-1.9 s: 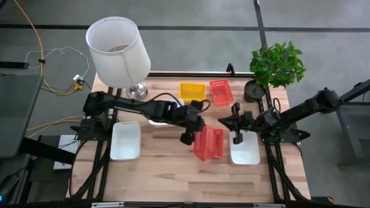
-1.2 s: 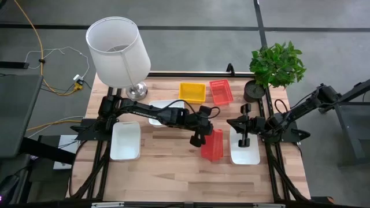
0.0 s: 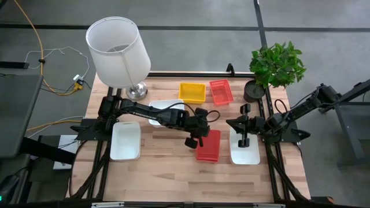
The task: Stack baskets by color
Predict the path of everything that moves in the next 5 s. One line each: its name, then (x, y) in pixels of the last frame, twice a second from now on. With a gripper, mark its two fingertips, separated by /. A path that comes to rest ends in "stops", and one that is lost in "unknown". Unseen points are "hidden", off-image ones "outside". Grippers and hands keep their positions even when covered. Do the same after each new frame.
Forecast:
robot's left gripper: (206, 128)/(205, 131) (208, 125)/(205, 132) (214, 129)/(214, 129) (213, 126)/(213, 126) (212, 125)/(212, 125) (188, 127)/(188, 127) (169, 129)/(169, 129) stops

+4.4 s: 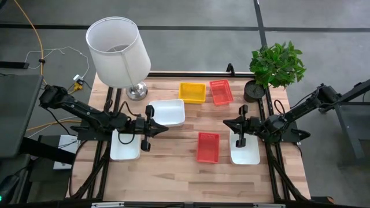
red plastic basket: (221, 92) (221, 92) (221, 92) (221, 92) (221, 92) (221, 92) (221, 92) (221, 92) (221, 92) (219, 95) (215, 115)
robot's left gripper: (169, 129)/(169, 129) (169, 129)/(169, 129) (169, 128)/(169, 128) (166, 127)/(166, 127) (161, 125)/(161, 125) (161, 126)/(161, 126) (162, 123)/(162, 123) (164, 125)/(164, 125) stops
robot's right gripper: (223, 122)/(223, 122) (223, 122)/(223, 122) (223, 122)/(223, 122) (223, 122)/(223, 121) (224, 121)/(224, 121) (219, 116)/(219, 115) (216, 118)/(219, 111) (222, 113)/(224, 107) (223, 106)/(223, 100) (222, 102)/(222, 101) (213, 116)/(213, 116)

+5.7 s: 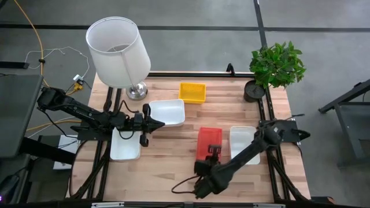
red plastic basket: (210, 143) (209, 145) (207, 147) (206, 149) stops
robot's left gripper: (165, 124)/(165, 124) (165, 125)/(165, 125) (165, 125)/(165, 125) (165, 125)/(165, 125) (165, 125)/(165, 125) (165, 125)/(165, 125) (165, 126)/(165, 126) (164, 132)/(164, 132) (167, 135)/(166, 142) (142, 137)/(145, 143) (138, 138)/(143, 142)
robot's right gripper: (209, 157)/(209, 157) (208, 158)/(208, 158) (208, 163)/(208, 163) (206, 163)/(206, 163) (207, 165)/(207, 159) (209, 159)/(209, 151) (220, 147)/(222, 141) (206, 137)/(208, 131) (204, 131)/(206, 125) stops

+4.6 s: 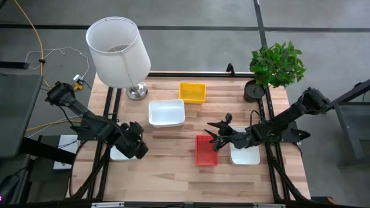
white plastic basket: (125, 141) (125, 141) (125, 141) (133, 134) (147, 124) (161, 114) (166, 109) (166, 110) (167, 112) (168, 113) (169, 115)
robot's left gripper: (141, 139)/(145, 144) (137, 138)/(142, 142) (138, 138)/(143, 141) (140, 146)/(140, 146) (146, 164)/(146, 164) (167, 133)/(167, 133) (169, 120)/(169, 120) (168, 122)/(168, 122) (169, 127)/(169, 127) (170, 125)/(170, 126) (168, 119)/(168, 127)

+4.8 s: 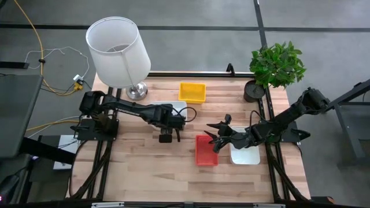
white plastic basket: (245, 145) (245, 145) (245, 145) (245, 145) (245, 145) (247, 145) (246, 136) (227, 125) (195, 117) (179, 114) (171, 113)
robot's left gripper: (170, 121)/(170, 127) (174, 116)/(175, 125) (167, 130)/(167, 139) (164, 133)/(164, 141) (165, 134)/(164, 143) (164, 136)/(163, 145) (163, 137)/(162, 146) (153, 141)/(151, 151) (152, 136)/(151, 146) stops
robot's right gripper: (204, 131)/(206, 125) (204, 131)/(206, 125) (205, 133)/(207, 128) (228, 144)/(232, 140) (227, 145)/(232, 142) (232, 143)/(236, 140) (234, 142)/(235, 142) (220, 135)/(220, 135) (186, 130)/(186, 130) (170, 130)/(170, 130) (164, 127)/(164, 127)

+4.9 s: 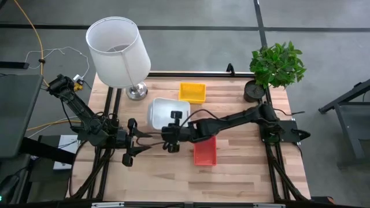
white plastic basket: (166, 115) (172, 115) (177, 115) (180, 115) stops
white plastic basket: (166, 116) (172, 116) (177, 117) (180, 116) stops
white plastic basket: (171, 114) (175, 112) (180, 111) (182, 111) stops
robot's left gripper: (152, 137)/(151, 147) (152, 137)/(151, 147) (152, 137)/(151, 147) (152, 137)/(151, 147) (152, 137)/(151, 147) (152, 137)/(151, 147) (152, 136)/(152, 146) (153, 136)/(152, 146) (165, 120)/(165, 124) (162, 117)/(162, 117) (154, 122)/(154, 122)
robot's right gripper: (164, 129)/(164, 129) (167, 124)/(167, 124) (175, 125)/(175, 125) (178, 129)/(178, 129) (181, 125)/(181, 125) (181, 124)/(181, 122) (188, 124)/(188, 116) (200, 132)/(200, 126) (202, 132)/(202, 132) stops

